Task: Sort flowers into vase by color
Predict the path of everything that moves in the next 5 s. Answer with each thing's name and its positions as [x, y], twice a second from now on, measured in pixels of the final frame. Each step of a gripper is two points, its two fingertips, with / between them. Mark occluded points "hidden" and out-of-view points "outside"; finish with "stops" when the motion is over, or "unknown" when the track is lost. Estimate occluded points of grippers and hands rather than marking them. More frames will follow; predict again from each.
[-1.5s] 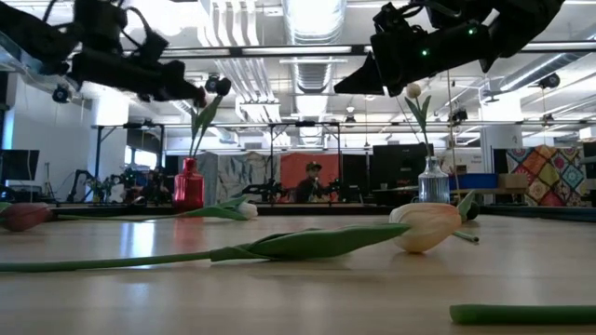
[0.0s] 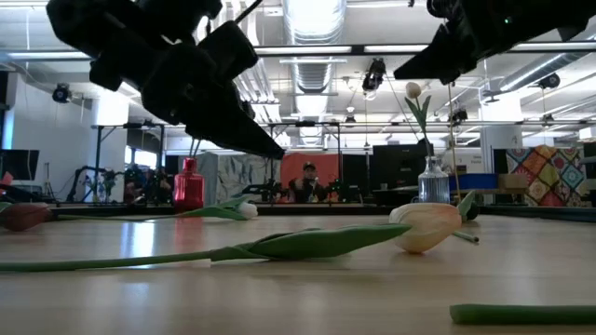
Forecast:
white tulip: [172, 215] [172, 215] [172, 215] [172, 215] [193, 202] [245, 162] [264, 129] [267, 121] [267, 121] [327, 97] [386, 73]
robot's left gripper: [280, 154]/[278, 153] [239, 177]/[238, 178] [219, 190]/[220, 191] [199, 211]/[199, 214] [212, 209]/[212, 209] [273, 137]/[273, 137] [280, 98]/[280, 98] [282, 87]/[282, 87] [282, 86]/[282, 85] [281, 92]/[282, 89] [283, 94]/[284, 91]
robot's right gripper: [396, 74]/[396, 74] [399, 80]/[399, 80] [401, 81]/[401, 81] [400, 80]/[400, 80] [390, 92]/[390, 92] [337, 100]/[337, 100] [292, 81]/[299, 87] [283, 64]/[291, 73] [279, 67]/[282, 70] [294, 56]/[294, 56] [375, 38]/[375, 39]

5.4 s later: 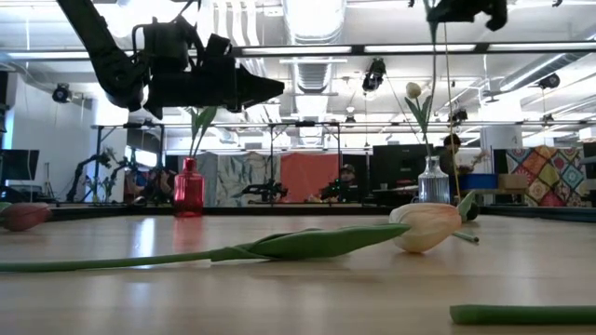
white tulip: [434, 54] [434, 65] [435, 77] [429, 96] [421, 118] [417, 129] stops
robot's left gripper: [282, 90]/[284, 87] [282, 90]/[284, 85] [282, 91]/[284, 86] [282, 93]/[283, 88] [282, 100]/[283, 96] [282, 102]/[283, 98] [264, 102]/[264, 101] [195, 120]/[195, 120] [14, 148]/[14, 147] outside outside
robot's right gripper: [432, 18]/[432, 18] [435, 33]/[436, 33] [428, 44]/[428, 44] [418, 67]/[418, 67] [410, 84]/[416, 84] [419, 74]/[430, 72] [420, 57]/[424, 57] [417, 59]/[417, 59] [417, 74]/[417, 74] stops

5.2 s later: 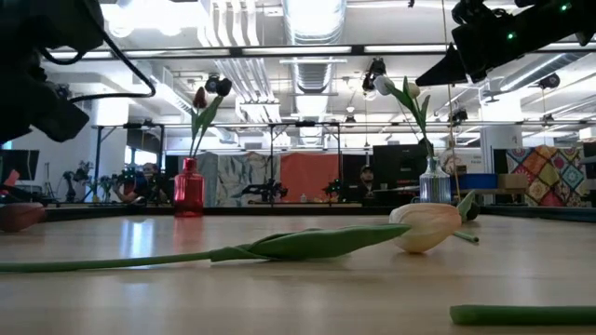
red tulip: [11, 217] [6, 217] [102, 174] [189, 128] [224, 72] [197, 58] [188, 74] [188, 99] [190, 119] [191, 128] [194, 130]
robot's left gripper: outside outside [35, 207]/[35, 207] [226, 104]/[226, 104] [230, 40]/[230, 40] [194, 24]/[194, 24] [185, 46]/[185, 46] [188, 69]/[188, 69] [184, 90]/[186, 91] [189, 100]/[199, 103] [195, 98]/[208, 100]
robot's right gripper: [418, 80]/[418, 80] [419, 85]/[419, 85] [418, 84]/[418, 84] [417, 84]/[417, 85] [417, 91]/[418, 91] [416, 87]/[417, 87] [416, 87]/[417, 87] [417, 87]/[417, 87] [416, 87]/[417, 87] [417, 87]/[417, 87] [427, 108]/[427, 108]

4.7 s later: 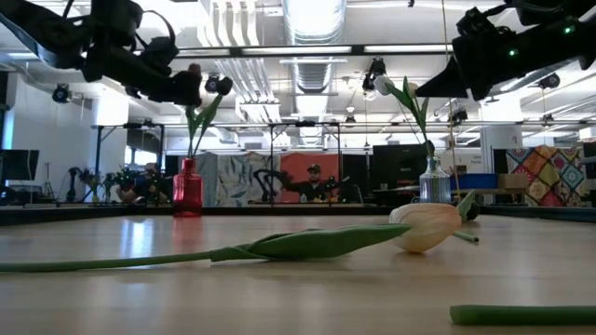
red tulip: [192, 130] [196, 130] [200, 129] [204, 128] hidden hidden hidden hidden [204, 128] stops
peach tulip: [251, 248] [251, 248] [251, 248] [251, 248] [251, 248] [251, 248] [254, 232] [265, 151] [271, 99] [301, 80] [311, 86]
robot's left gripper: [189, 100]/[201, 102] [201, 96]/[212, 97] [213, 89]/[215, 89] [201, 143]/[189, 138] [254, 173]/[235, 165] [300, 185]/[283, 166] [302, 250]/[297, 261] [300, 170]/[300, 170] [297, 58]/[297, 58] [317, 40]/[317, 40] [329, 44]/[329, 44]
robot's right gripper: [417, 91]/[417, 91] [433, 112]/[434, 113] [437, 109]/[439, 114] [437, 109]/[439, 114] [437, 109]/[439, 114] [437, 109]/[439, 114] [437, 108]/[439, 114] [434, 111]/[435, 118] [395, 72]/[395, 84] [339, 35]/[345, 47] [319, 27]/[327, 38]

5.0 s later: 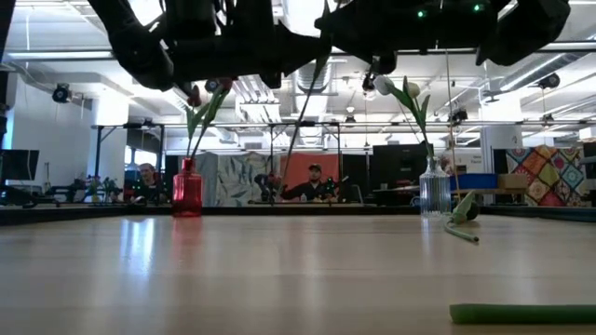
peach tulip: [311, 86] [311, 84] [348, 54] [411, 55] [448, 62] [436, 79] [434, 97] [435, 117] [436, 127] stops
robot's left gripper: [329, 44]/[329, 44] [327, 44]/[327, 43] [317, 66]/[321, 59] [294, 76]/[299, 70] [288, 83]/[294, 77] [288, 82]/[294, 76] [288, 81]/[293, 75] [290, 87]/[296, 81] stops
robot's right gripper: [319, 27]/[327, 38] [322, 30]/[323, 31] [359, 7]/[360, 8] [435, 13]/[435, 13] [451, 22]/[451, 22] [437, 46]/[437, 46] [433, 58]/[435, 58] [431, 70]/[440, 69] [433, 63]/[449, 59] [443, 39]/[449, 38] [442, 52]/[442, 52]

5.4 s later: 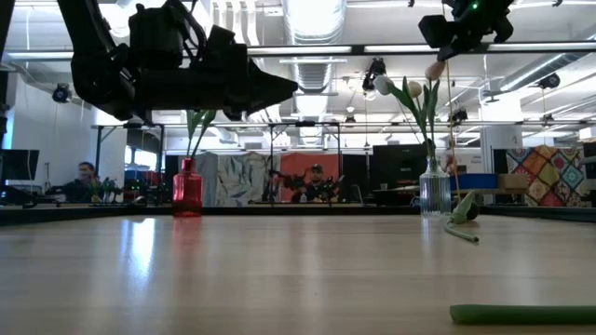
dark purple tulip: [460, 220] [460, 220] [460, 220] [457, 220] [452, 220] [448, 221] [447, 220] [443, 220] [424, 210] [366, 162] [307, 114]
robot's left gripper: [291, 93]/[297, 87] [319, 101]/[322, 94] [397, 151]/[400, 150] [442, 201]/[448, 200] [453, 219]/[473, 221] [438, 207]/[458, 209] [437, 207]/[455, 207] [443, 223]/[452, 224] [454, 217]/[454, 217] [435, 215]/[435, 215] [354, 112]/[354, 112]
robot's right gripper: [442, 56]/[442, 56] [460, 33]/[461, 33] [473, 49]/[473, 49] [477, 58]/[477, 58] [476, 65]/[476, 65] [476, 64]/[476, 64] [474, 61]/[474, 61] [473, 61]/[473, 61] [473, 61]/[473, 61] [473, 60]/[473, 60] [465, 55]/[465, 55]

